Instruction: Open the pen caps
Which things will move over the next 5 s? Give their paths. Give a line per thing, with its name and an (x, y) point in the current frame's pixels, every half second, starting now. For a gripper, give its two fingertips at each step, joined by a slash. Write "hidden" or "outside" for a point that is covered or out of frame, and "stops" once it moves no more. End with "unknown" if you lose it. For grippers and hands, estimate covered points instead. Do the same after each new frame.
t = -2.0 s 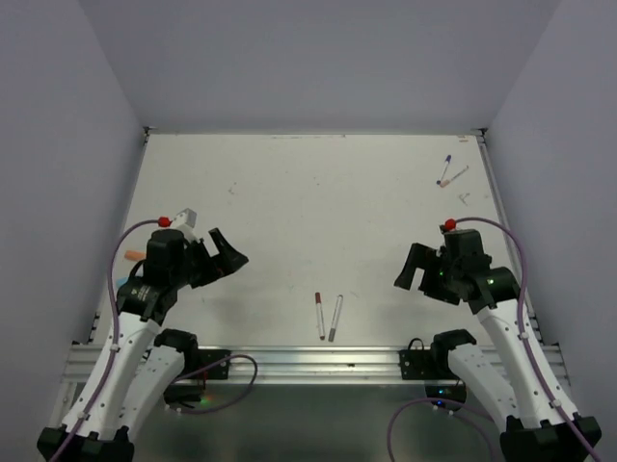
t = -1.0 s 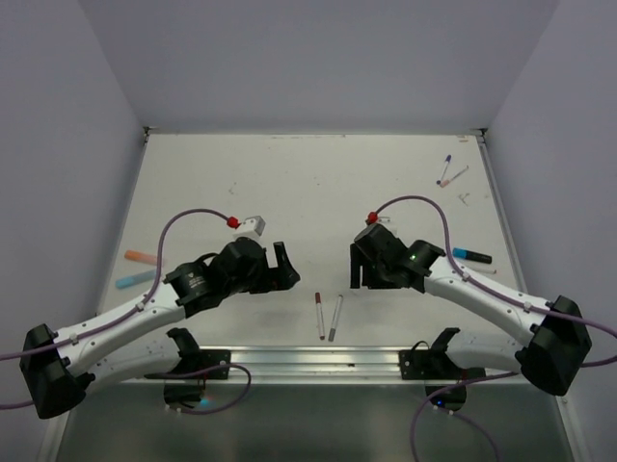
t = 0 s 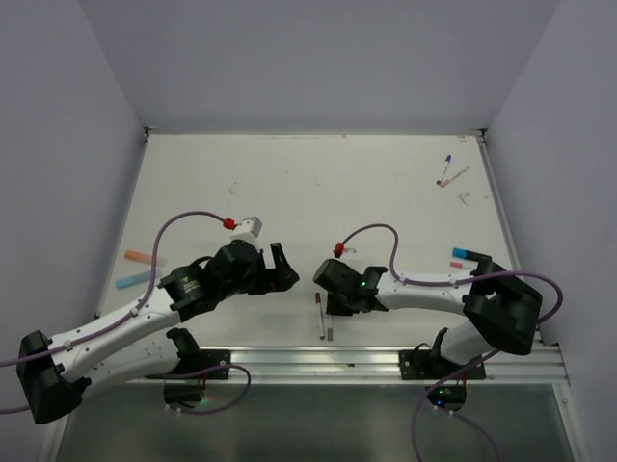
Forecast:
white pen with grey end: (330, 318) (342, 290) (329, 283) (297, 290) (277, 282) (275, 281) (275, 281) (279, 280) (287, 252) (297, 254) (297, 257)
grey pen cap: (330, 334) (341, 307) (325, 300) (288, 306) (266, 297) (264, 295) (265, 296) (272, 295) (284, 272) (299, 276) (300, 279)
robot's left gripper: (267, 279)/(297, 276) (272, 276)/(301, 276) (306, 291)/(317, 295) (317, 287)/(322, 291) (280, 280)/(294, 280) (267, 273)/(280, 274) (268, 270)/(277, 272) (280, 273)/(281, 273) (290, 244)/(290, 244) (296, 255)/(296, 255) (297, 247)/(297, 247)
robot's right gripper: (329, 310)/(332, 310) (340, 293)/(340, 293) (328, 259)/(329, 259) (317, 269)/(317, 269) (311, 278)/(341, 276) (322, 273)/(353, 271) (330, 270)/(361, 268) (331, 273)/(362, 270) (321, 288)/(346, 283) (300, 278)/(313, 271) (294, 279)/(302, 275)

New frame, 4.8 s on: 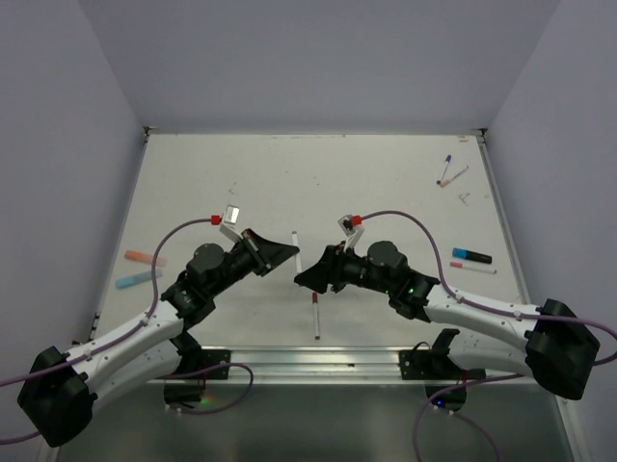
white pen with grey end: (297, 257) (296, 256) (293, 261) (292, 262) (292, 262) (299, 254) (283, 232) (269, 235) (257, 238) (258, 242) (259, 246)
grey pen cap: (300, 279) (301, 278) (299, 283) hidden hidden hidden hidden hidden hidden hidden (344, 232)
robot's left gripper: (296, 248)/(296, 248) (296, 247)/(296, 247) (298, 253)/(302, 249) (301, 253)/(302, 252) (300, 253)/(301, 252) (305, 246)/(306, 245) (289, 224)/(290, 223) (275, 223)/(277, 223) (259, 235)/(261, 235) (262, 242)/(264, 242) (261, 245)/(263, 245)
robot's right gripper: (295, 279)/(305, 274) (297, 276)/(297, 276) (294, 279)/(295, 279) (293, 282)/(297, 281) (293, 283)/(294, 283) (303, 277)/(303, 276) (300, 324)/(301, 324) (326, 238)/(327, 238) (338, 224)/(339, 224) (344, 228)/(345, 228) (344, 231)/(345, 230)

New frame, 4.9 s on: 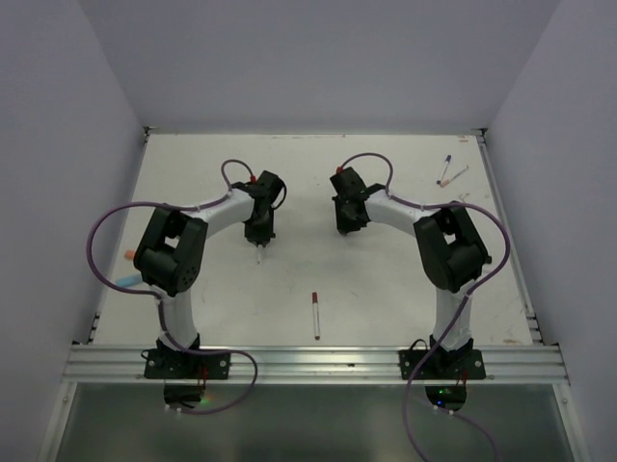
white pen with dark red end: (316, 317) (316, 317) (316, 317) (316, 317) (316, 317) (316, 317) (316, 317) (316, 317) (317, 302) (316, 286) (302, 264)
dark red pen cap: (314, 298) (314, 298) (314, 298) (314, 298) (314, 298) hidden hidden hidden hidden (315, 266) (301, 243)
robot's left gripper: (261, 245)/(263, 245) (258, 244)/(267, 244) (254, 243)/(270, 243) (232, 217)/(256, 213) (246, 260)/(265, 256) (253, 268)/(271, 265) (251, 270)/(268, 267) (251, 270)/(268, 267) (251, 271)/(268, 268) (273, 288)/(282, 290) (296, 296)/(303, 301)
robot's right gripper: (344, 231)/(345, 230) (342, 231)/(346, 231) (336, 229)/(349, 228) (331, 242)/(349, 239) (325, 323)/(339, 317) (310, 320)/(324, 314) (306, 297)/(316, 294) (309, 300)/(318, 298) (312, 297)/(313, 297) (316, 257)/(317, 257) (301, 242)/(301, 242)

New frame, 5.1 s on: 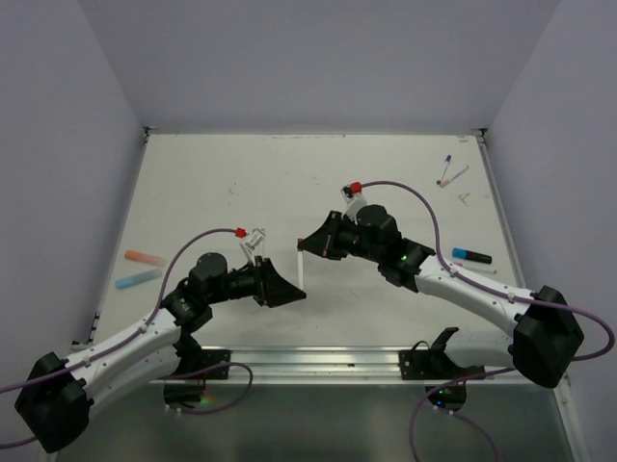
dark red pen cap: (300, 245) (299, 247) (299, 246) (299, 247) (299, 247) (304, 242) (312, 234) (306, 223) (318, 174) hidden hidden
robot's left gripper: (297, 289)/(305, 293) (304, 281)/(310, 283) (307, 282)/(307, 282) (307, 283)/(307, 283) (306, 284)/(306, 284) (307, 278)/(307, 278) (309, 270)/(309, 270) (310, 265)/(310, 266) (309, 286)/(310, 286) (253, 260)/(254, 260) (242, 259)/(243, 259)
robot's right gripper: (300, 244)/(301, 244) (299, 247)/(299, 248) (296, 247)/(299, 247) (293, 249)/(296, 249) (294, 249)/(295, 249) (301, 241)/(301, 241) (309, 233)/(309, 234) (300, 226)/(301, 226) (312, 168)/(313, 169) (347, 218)/(348, 218) (367, 231)/(369, 231)

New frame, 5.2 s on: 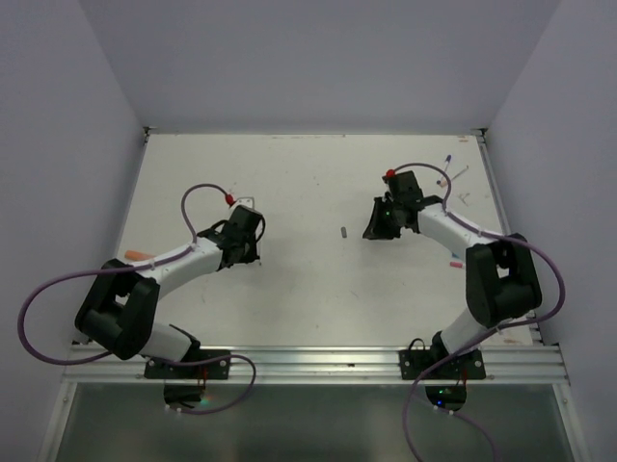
robot's left gripper: (248, 254)/(249, 254) (250, 252)/(253, 252) (253, 251)/(259, 251) (250, 250)/(261, 249) (246, 254)/(259, 252) (247, 245)/(262, 243) (258, 233)/(272, 231) (281, 243)/(293, 244) (285, 248)/(297, 249) stops
robot's right gripper: (366, 236)/(368, 236) (361, 230)/(362, 230) (359, 230)/(361, 230) (354, 228)/(356, 229) (350, 229)/(358, 230) (353, 228)/(362, 229) (385, 190)/(399, 194) (407, 167)/(423, 172) (435, 157)/(450, 163) (433, 166)/(446, 172) (439, 169)/(443, 171)

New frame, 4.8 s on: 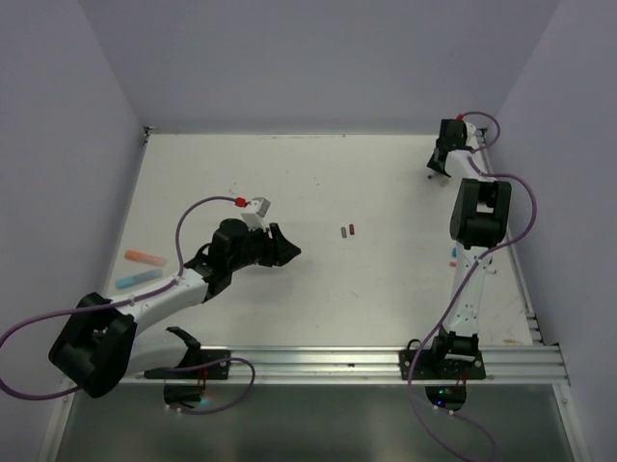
white pen with blue cap: (440, 167) (435, 164) (407, 167) (363, 208) (342, 237) (336, 236) (334, 236) (336, 236) (335, 240) (330, 247) (326, 252)
robot's left gripper: (288, 248)/(299, 250) (286, 249)/(298, 251) (279, 248)/(291, 249) (281, 247)/(291, 247) (297, 257)/(304, 256) (323, 267)/(330, 267) (338, 258)/(344, 258) (344, 258)/(344, 258) (340, 266)/(340, 266) (336, 271)/(336, 271) (333, 276)/(333, 276)
robot's right gripper: (436, 168)/(444, 171) (439, 168)/(440, 168) (408, 170)/(409, 170) (361, 210)/(361, 210) (345, 246)/(346, 246) (335, 236)/(335, 236) (333, 241)/(334, 241) (334, 239)/(335, 239) (332, 224)/(339, 225) (324, 224)/(332, 224) (323, 227)/(324, 227)

